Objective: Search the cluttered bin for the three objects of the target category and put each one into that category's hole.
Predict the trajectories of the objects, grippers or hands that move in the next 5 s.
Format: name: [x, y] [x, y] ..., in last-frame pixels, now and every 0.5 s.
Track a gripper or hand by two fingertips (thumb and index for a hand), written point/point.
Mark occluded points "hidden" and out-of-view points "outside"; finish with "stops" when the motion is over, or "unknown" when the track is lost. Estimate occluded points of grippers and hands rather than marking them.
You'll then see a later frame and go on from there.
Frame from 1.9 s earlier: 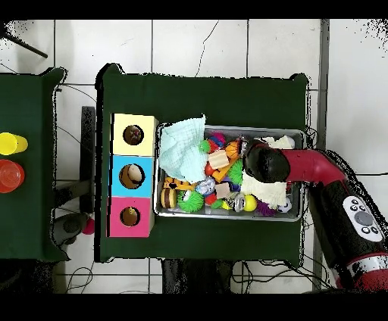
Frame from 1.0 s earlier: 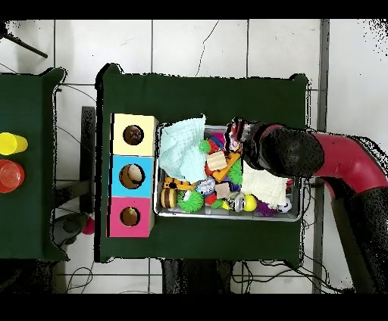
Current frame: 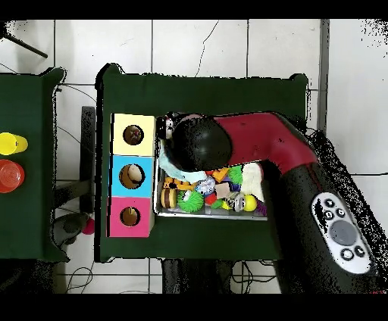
multicolored wrapped candy: [168, 133] [149, 134] [142, 136] [155, 139] [155, 139] [146, 139] [150, 139] [154, 141] [153, 142] [146, 138] [149, 138]
gripper: [208, 117]/[208, 117] [157, 127]/[157, 127] [139, 136]/[139, 136] [150, 137]/[150, 137] [160, 140]/[160, 140] [154, 139]/[154, 139] [148, 140]/[148, 140] [154, 140]/[154, 140] [155, 142]/[155, 142] [150, 141]/[150, 141] [146, 136]/[146, 136]

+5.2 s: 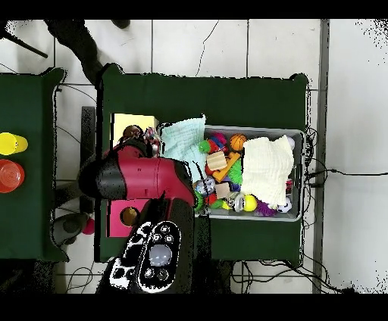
multicolored wrapped candy: [152, 139] [149, 141] [144, 144] [139, 144] [133, 142] [126, 137] [132, 136] [135, 135] stops
red plastic cup: [8, 176] [8, 176] [8, 176] [8, 176] [8, 176] [8, 176] [8, 176] [8, 176] [8, 176] [8, 176] [5, 199]
gripper: [151, 136]/[151, 136] [150, 140]/[150, 140] [142, 141]/[142, 141] [137, 141]/[137, 141] [128, 139]/[128, 139] [123, 135]/[123, 135] [130, 133]/[130, 133] [135, 128]/[135, 128] [137, 128]/[137, 128] [142, 128]/[142, 128] [143, 125]/[146, 125]

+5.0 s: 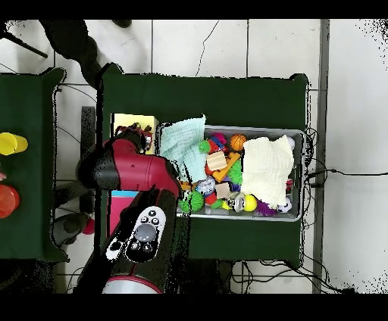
yellow plastic cup: [12, 144] [12, 145] [11, 159] [10, 177] stops
human hand: [5, 177]/[1, 180] [16, 131]/[7, 154] outside outside outside outside outside outside outside outside outside
gripper: [142, 124]/[148, 125] [139, 124]/[151, 126] [138, 126]/[150, 128] [132, 132]/[145, 135] [128, 125]/[142, 127] [128, 124]/[141, 127] [128, 125]/[141, 127] [132, 129]/[132, 129] [132, 125]/[132, 125] [141, 125]/[141, 125] [149, 126]/[149, 126]

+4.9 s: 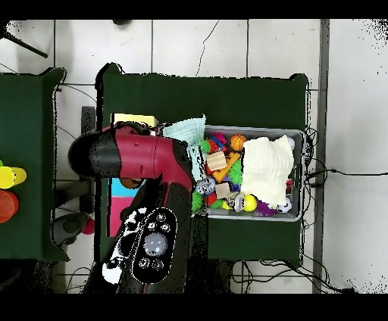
gripper: [149, 126]/[149, 126] [147, 125]/[147, 125] [143, 124]/[143, 124] [142, 124]/[142, 124] [141, 124]/[141, 124] [139, 128]/[139, 128] [141, 136]/[141, 136] [143, 138]/[143, 138] [143, 143]/[143, 143] [138, 146]/[138, 146] [135, 143]/[135, 143]

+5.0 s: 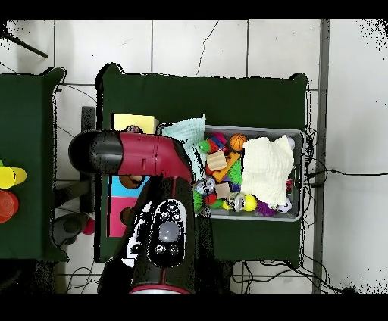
gripper: [135, 143]/[135, 143] [134, 143]/[134, 143] [136, 134]/[136, 134] [136, 129]/[136, 129] [136, 129]/[136, 129] [137, 131]/[137, 131] [140, 138]/[140, 138] [139, 138]/[139, 138] [136, 137]/[136, 137] [135, 129]/[135, 129] [137, 124]/[137, 124]

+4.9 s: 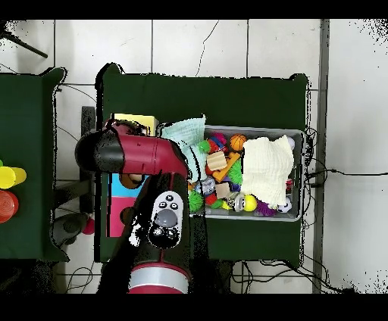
gripper: [136, 123]/[136, 123] [138, 131]/[138, 131] [141, 134]/[141, 134] [141, 133]/[141, 133] [141, 132]/[141, 132] [139, 128]/[139, 128] [138, 127]/[138, 127] [138, 125]/[138, 125] [138, 113]/[138, 113] [139, 120]/[139, 120] [144, 128]/[144, 128]

